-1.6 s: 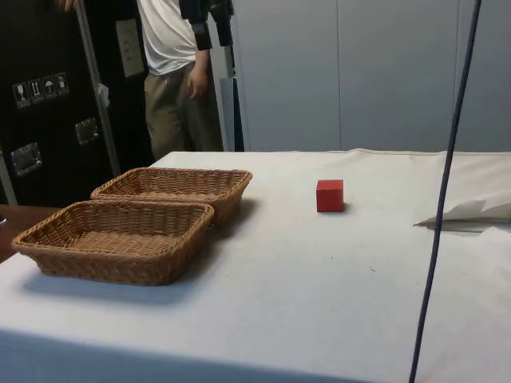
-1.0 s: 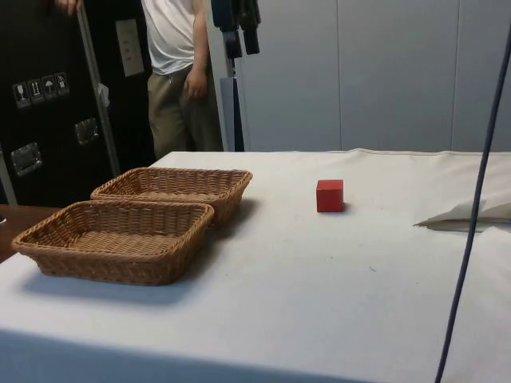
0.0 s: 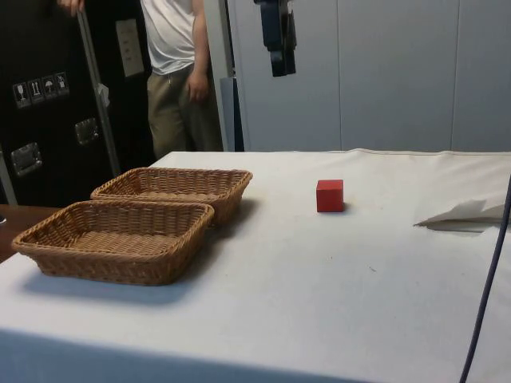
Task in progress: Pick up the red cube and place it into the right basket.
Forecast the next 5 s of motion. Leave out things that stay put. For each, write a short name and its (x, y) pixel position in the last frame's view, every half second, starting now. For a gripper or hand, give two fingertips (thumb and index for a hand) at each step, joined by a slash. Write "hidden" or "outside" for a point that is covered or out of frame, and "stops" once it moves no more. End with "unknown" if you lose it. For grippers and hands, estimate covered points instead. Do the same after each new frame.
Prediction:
robot gripper: (279, 76)/(289, 73) (292, 88)/(299, 83) (305, 100)/(309, 94) (308, 115)/(315, 106) (308, 131)/(319, 119) (308, 147)/(323, 132) (309, 157)/(321, 141) (311, 169)/(320, 152) (316, 177)/(322, 160) (324, 185)/(328, 167) (327, 195)/(331, 177)
human hand on the left: (81, 10)/(73, 16) (113, 39)/(108, 45) (144, 68)/(142, 74) (144, 56)/(141, 60) (136, 34)/(131, 35) (129, 12)/(121, 10) (134, 7)/(127, 5) (141, 6)/(134, 2) stops
human hand on the right: (188, 91)/(192, 101) (189, 90)/(192, 99) (190, 89)/(192, 97) (183, 86)/(186, 94) (174, 82)/(177, 90) (165, 79)/(168, 87) (126, 13)/(123, 21) (131, 1)/(127, 5) stops

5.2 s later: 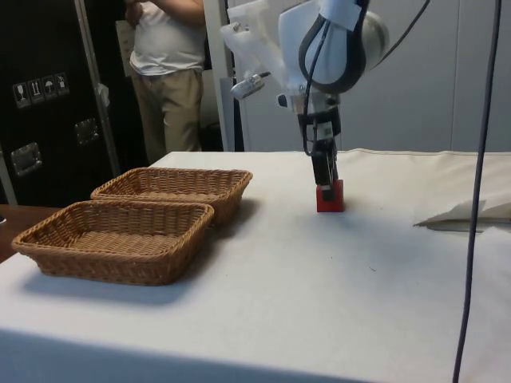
red cube: (330, 195) (328, 192) (327, 190) (318, 177) (303, 159) (288, 141) (265, 134) (238, 135) (214, 145) (200, 159) (191, 174)
robot gripper: (328, 199)/(332, 182) (328, 198)/(331, 184) (327, 197)/(330, 185) (317, 186)/(320, 175) (302, 167)/(306, 157) (287, 149)/(291, 139) (264, 142)/(268, 132) (237, 143)/(242, 134) (212, 152)/(218, 142) (197, 165)/(204, 156) (188, 181)/(196, 170)

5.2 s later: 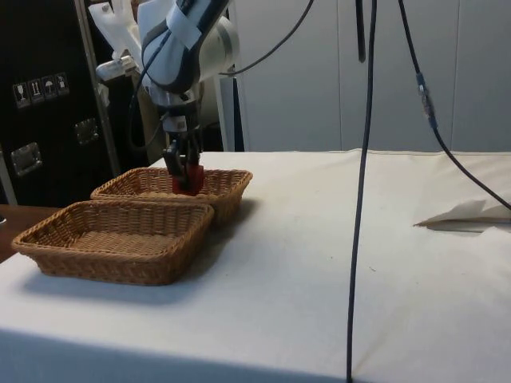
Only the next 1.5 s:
red cube: (188, 180) (183, 190) stops
robot gripper: (184, 187)/(192, 176) (180, 190)/(197, 169) (174, 174)/(193, 154) (172, 160)/(192, 141)

